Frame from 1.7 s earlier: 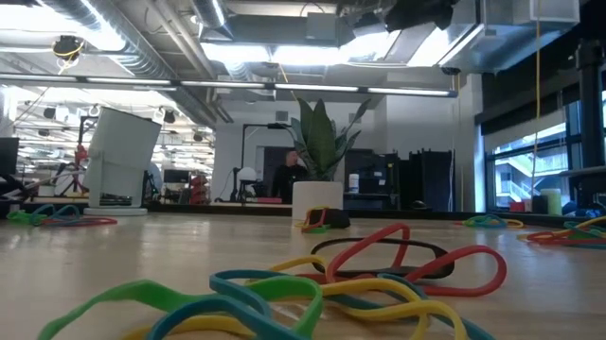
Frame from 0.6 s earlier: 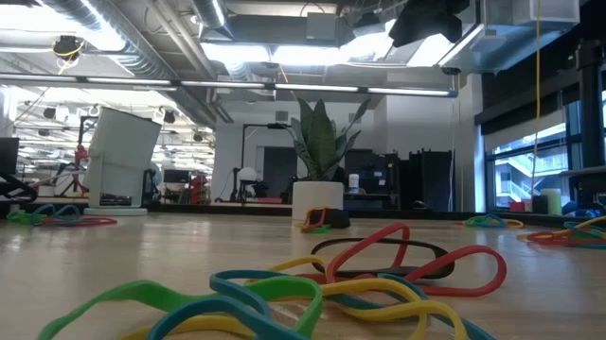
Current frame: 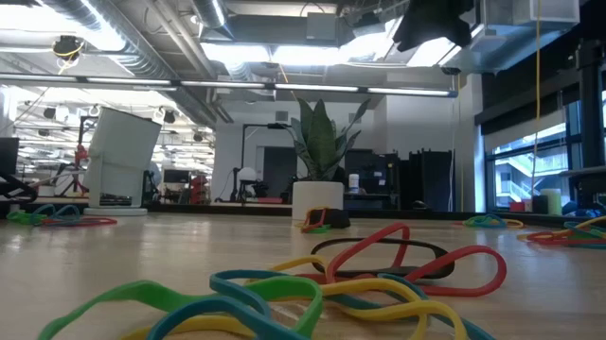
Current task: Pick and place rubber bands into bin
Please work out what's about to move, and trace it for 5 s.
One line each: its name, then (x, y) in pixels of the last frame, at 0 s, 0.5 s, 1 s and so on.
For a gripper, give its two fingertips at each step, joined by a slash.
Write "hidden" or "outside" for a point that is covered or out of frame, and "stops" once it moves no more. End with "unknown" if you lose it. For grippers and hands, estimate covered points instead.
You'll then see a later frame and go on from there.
teal rubber band: (298, 307) (298, 307) (298, 307) (298, 307) (298, 307) (298, 307) (298, 307) (298, 307) (298, 307) (289, 310) (343, 142)
yellow rubber band: (317, 304) (317, 304) (317, 304) (317, 304) (317, 304) (317, 304) (317, 304) (317, 304) (317, 304) (317, 298) (294, 293)
red rubber band: (405, 263) (405, 263) (405, 263) (405, 263) (405, 263) (405, 263) (405, 263) (405, 263) (405, 263) (408, 264) (419, 293)
robot's left gripper: outside outside (183, 30)/(183, 30) (283, 33)/(284, 32) (339, 54)/(340, 48) (324, 11)/outside (260, 33)/outside (246, 215)/(269, 200) (231, 305)/(253, 306) (221, 279)/(222, 279) (333, 26)/(334, 26)
robot's right gripper: (394, 44)/(399, 52) (411, 84)/(415, 90) (492, 126)/(489, 130) (524, 70)/(520, 77) (533, 75)/(529, 82) (548, 85)/(546, 91) (564, 86)/(559, 91) (573, 67)/(567, 74) (579, 55)/(573, 64) (574, 52)/(568, 60) (569, 54)/(563, 61)

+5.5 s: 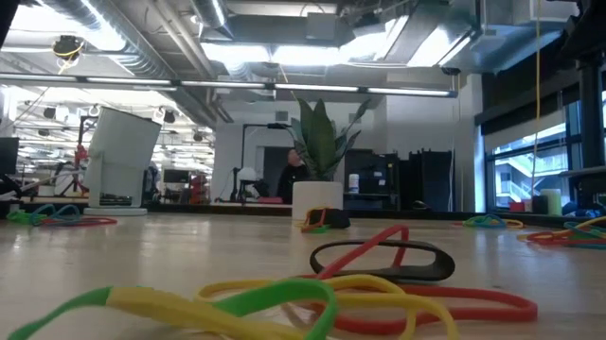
robot's left gripper: outside outside outside outside outside outside outside (244, 40)/(244, 40) (360, 74)/(360, 74) (320, 110)/(320, 110) (315, 115)/(315, 114)
robot's right gripper: (569, 54)/(563, 61) (562, 46)/(556, 54) (533, 38)/(531, 46) (505, 47)/(507, 54) (482, 50)/(485, 57) (481, 52)/(484, 59) (482, 53)/(484, 59) (487, 58)/(488, 64) (509, 75)/(509, 75) (600, 82)/(600, 82) outside

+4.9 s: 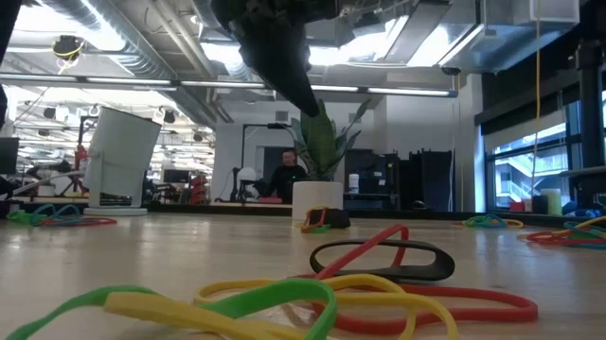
robot's left gripper: (315, 115)/(315, 114) (320, 111)/(320, 111) (327, 106)/(327, 105) (327, 106)/(327, 106) (337, 100)/(336, 100) (410, 21)/(416, 7) outside outside outside outside outside
robot's right gripper: outside outside outside outside outside (596, 78)/(596, 78) outside outside outside outside outside

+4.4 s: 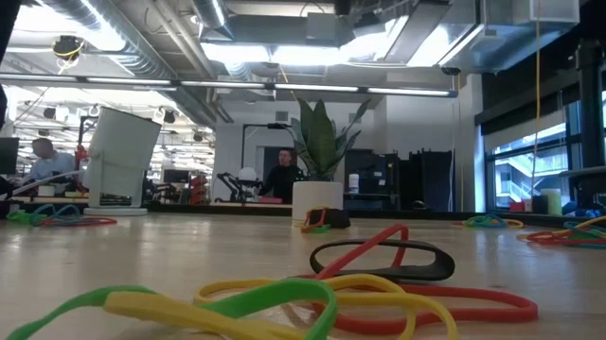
robot's left gripper: outside outside outside outside outside outside (95, 20)/(94, 16) (220, 55)/(220, 55) (275, 64)/(275, 64) (280, 62)/(281, 62) (280, 63)/(281, 63)
robot's right gripper: outside outside outside outside outside outside/(428, 6) (444, 59)/(450, 73) (574, 152)/(570, 153) outside/(604, 208) outside outside

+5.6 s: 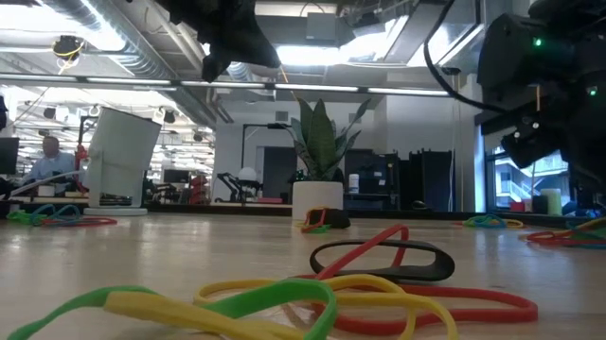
yellow rubber band: (570, 231) (571, 179) (562, 161) (545, 162) (541, 191) (543, 226) (544, 232) stops
green rubber band: (589, 234) (584, 160) (576, 131) (564, 134) (544, 149) (537, 216) (536, 231) stops
teal rubber band: (585, 236) (581, 197) (573, 182) (560, 184) (549, 196) (538, 225) (536, 231) stops
robot's left gripper: (280, 64)/(280, 64) (280, 58)/(280, 58) (273, 38)/(273, 38) (268, 44)/(268, 43) (269, 57)/(269, 57) (269, 62)/(269, 62) stops
robot's right gripper: outside (589, 132)/(589, 132) (568, 119)/(568, 119) (550, 123)/(551, 124) (538, 125)/(540, 127) (539, 126)/(539, 126) (524, 139)/(527, 143) (539, 197)/(539, 196) (541, 222)/(540, 218) (552, 233)/(552, 233) (524, 180)/(524, 180)

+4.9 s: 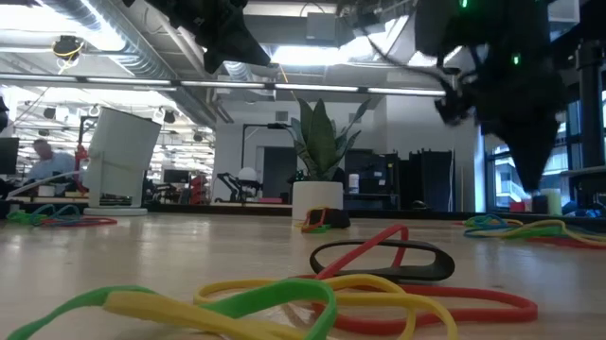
yellow rubber band: (544, 232) (544, 232) (546, 233) (546, 233) (539, 216) (537, 172) (551, 118) (565, 109) (568, 120) (544, 111) (521, 102)
green rubber band: (536, 232) (536, 232) (536, 233) (537, 233) (541, 233) (547, 220) (555, 192) (573, 214) (581, 235) stops
teal rubber band: (536, 231) (536, 231) (536, 231) (537, 230) (539, 229) (546, 224) (560, 209) (564, 225) (560, 241) stops
robot's left gripper: (269, 62)/(269, 62) (269, 62)/(269, 62) (269, 62)/(269, 62) (269, 62)/(269, 61) (269, 61)/(269, 61) (269, 61)/(269, 61) (269, 61)/(269, 61) (269, 62)/(269, 61) (269, 62)/(269, 61) (287, 32)/(288, 27) outside
robot's right gripper: (528, 194)/(528, 194) (512, 193)/(515, 194) (522, 215)/(515, 215) (553, 243)/(545, 240) (537, 219)/(537, 219) (527, 130)/(527, 130) (547, 54)/(547, 55) (564, 59)/(564, 59) (571, 79)/(571, 79) (549, 80)/(549, 80) (465, 42)/(465, 42)

